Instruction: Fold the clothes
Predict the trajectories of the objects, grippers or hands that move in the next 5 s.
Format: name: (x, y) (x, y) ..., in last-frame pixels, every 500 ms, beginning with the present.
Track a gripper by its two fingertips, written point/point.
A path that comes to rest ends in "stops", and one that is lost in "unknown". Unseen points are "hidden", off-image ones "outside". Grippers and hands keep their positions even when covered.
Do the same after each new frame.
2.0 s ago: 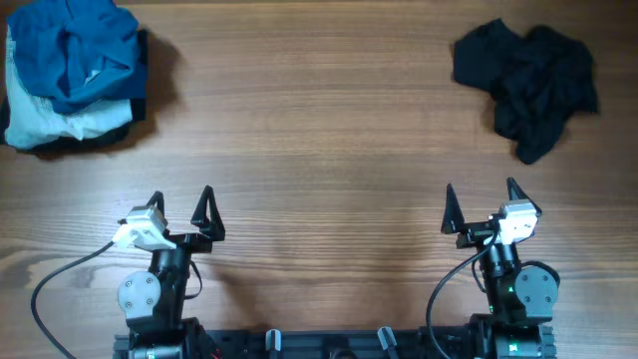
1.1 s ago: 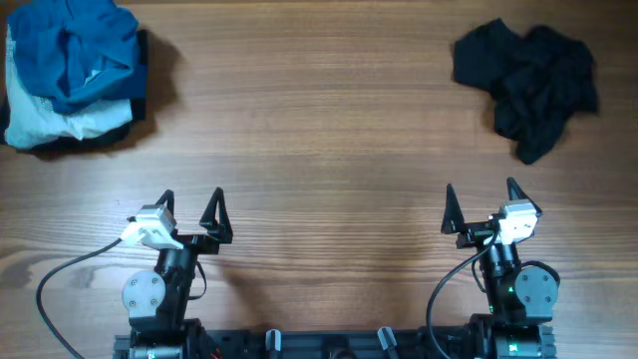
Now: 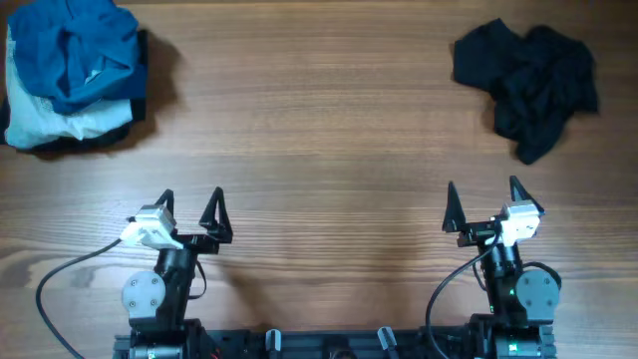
black shirt: (530, 82) (530, 82) (530, 82) (530, 82) (530, 82) (527, 77) (523, 71) (503, 58) (419, 92) (409, 93) (395, 92)
robot's left gripper: (170, 191)/(216, 189) (182, 163)/(230, 178) (228, 76)/(269, 79) (268, 84)/(312, 90) (276, 96)/(318, 100) (296, 99)/(339, 107) (295, 98)/(339, 107) (296, 88)/(340, 97) (289, 98)/(335, 111) (324, 78)/(361, 105) (361, 101)/(361, 102)
robot's right gripper: (453, 184)/(509, 176) (455, 168)/(518, 147) (436, 61)/(487, 43) (442, 55)/(490, 55) (565, 47)/(606, 76) (555, 78)/(584, 102) (557, 84)/(557, 84) outside outside outside outside

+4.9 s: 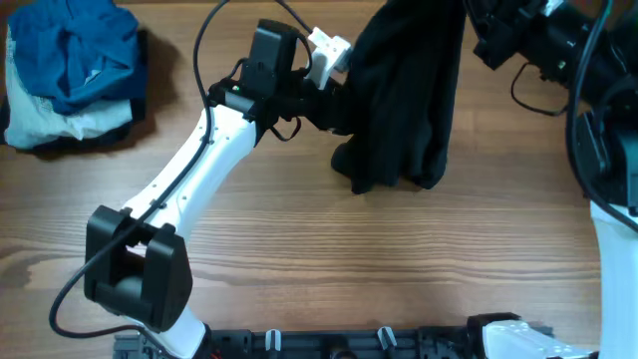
black shirt: (401, 96) (371, 76) (317, 73) (317, 75) (365, 75) (412, 74) (396, 78) (339, 86) (339, 103) (336, 114) (331, 113)
robot's left gripper: (356, 99)/(365, 106) (316, 41)/(316, 41) outside (178, 25)/(178, 25) (244, 29)/(244, 29) (327, 24)/(327, 24) (223, 67)/(223, 67) (210, 77)/(210, 77) (206, 84)/(206, 84) (193, 72)/(193, 72) (184, 59)/(184, 59)
robot's right gripper: outside outside outside outside outside outside outside outside outside (401, 65)/(432, 78) (351, 151)/(377, 153)

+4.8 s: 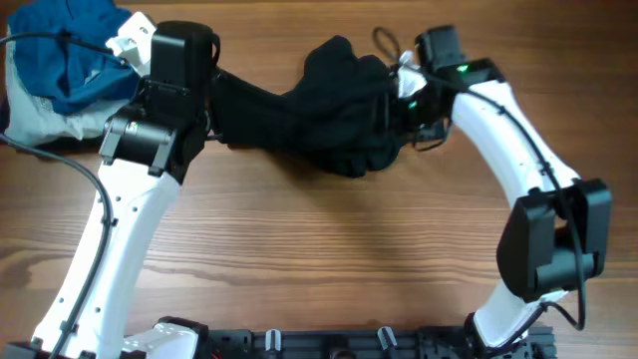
black shirt: (331, 114) (330, 113) (329, 112) (332, 107) (340, 98) (356, 94) (348, 104) (336, 116) (326, 121) (317, 131) (311, 140)
robot's left gripper: (181, 64)/(181, 64) (189, 60)/(189, 60) (191, 60)/(191, 60) (190, 56)/(190, 56) (191, 51)/(191, 51) (173, 44)/(174, 44) (123, 53)/(123, 53) (183, 43)/(183, 43) (187, 46)/(187, 46) (195, 49)/(195, 49) (196, 49)/(196, 49)
robot's right gripper: (361, 129)/(390, 133) (341, 166)/(367, 165) (351, 160)/(360, 160) (424, 94)/(425, 94) (464, 82)/(464, 82) (509, 48)/(509, 48) (540, 36)/(540, 36) (470, 48)/(470, 48) (452, 60)/(453, 60) (414, 80)/(432, 80) (405, 88)/(424, 89)

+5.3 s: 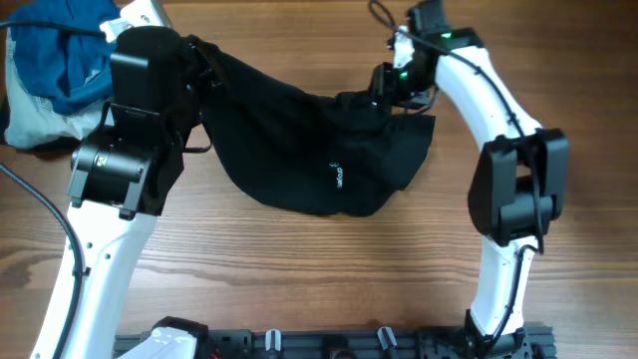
black shirt: (311, 140) (310, 140) (303, 129) (325, 80) (371, 109) (367, 128) stops
robot's left gripper: (196, 49)/(196, 49) (196, 53)/(196, 53) (193, 49)/(193, 49) outside (199, 86)/(199, 86) (212, 131)/(212, 131) (246, 129)/(251, 126) (236, 140)/(262, 129) (244, 145)/(264, 138) (248, 148)/(262, 143) (256, 141)/(256, 141)
robot's right gripper: (367, 97)/(390, 102) (380, 96)/(402, 102) (386, 107)/(387, 107) outside (515, 6)/(515, 7) (493, 19)/(494, 19) (482, 28)/(482, 28) stops

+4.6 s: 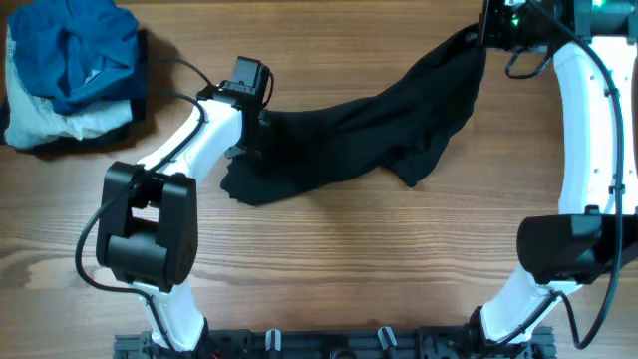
black shirt: (365, 131) (362, 131) (358, 127) (353, 121) (326, 123) (286, 147) (257, 158) (250, 154) (249, 156) (249, 156) (255, 143)
robot's left gripper: (249, 147)/(261, 143) (256, 140)/(256, 140) (239, 103)/(239, 103) (196, 103)/(196, 103) (137, 91)/(137, 91) (126, 30)/(126, 30) outside (204, 29)/(204, 29) (196, 37)/(196, 37) (197, 46)/(197, 46) (198, 48)/(198, 48)
robot's right gripper: (480, 29)/(481, 29) (477, 33)/(477, 33) (470, 36)/(471, 36) (485, 25)/(486, 25) (546, 27)/(547, 27) outside outside (362, 25)/(378, 23) (290, 81)/(308, 76) (264, 82)/(282, 76) (267, 88)/(270, 88)

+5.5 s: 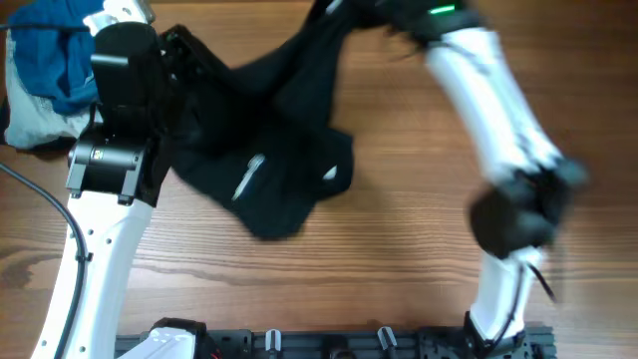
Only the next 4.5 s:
black shirt: (261, 128) (314, 64) (321, 46) (333, 40) (369, 73) (360, 105) (354, 123) (348, 141) (345, 152) (345, 152)
robot's left gripper: (184, 32)/(184, 32) outside outside outside (210, 50)/(210, 49) (231, 119)/(231, 119) (232, 167)/(232, 167) (238, 221)/(238, 220) (237, 192)/(262, 178) (196, 130)/(217, 115)
robot's right gripper: outside outside outside outside (495, 4)/(496, 3) (478, 82)/(479, 82) (462, 146)/(462, 146) (446, 202)/(447, 202) (429, 186)/(447, 189) (420, 104)/(445, 101)

